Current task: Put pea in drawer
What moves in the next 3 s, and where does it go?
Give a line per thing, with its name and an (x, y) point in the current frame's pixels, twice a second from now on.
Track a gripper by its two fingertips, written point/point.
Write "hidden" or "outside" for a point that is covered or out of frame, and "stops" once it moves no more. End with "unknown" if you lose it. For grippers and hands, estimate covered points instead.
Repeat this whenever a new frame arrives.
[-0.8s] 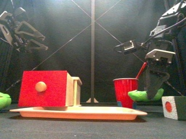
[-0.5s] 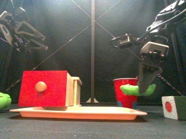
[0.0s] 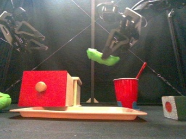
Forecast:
green toy pea pod: (103, 58) (72, 54) (64, 58) (55, 62) (54, 63) (54, 67) hidden
robot's right gripper: (107, 53)/(107, 59) (76, 47)/(78, 56) (60, 53)/(64, 62) (59, 53)/(63, 62) (58, 55)/(62, 65) (58, 59)/(63, 68) (58, 60)/(63, 70)

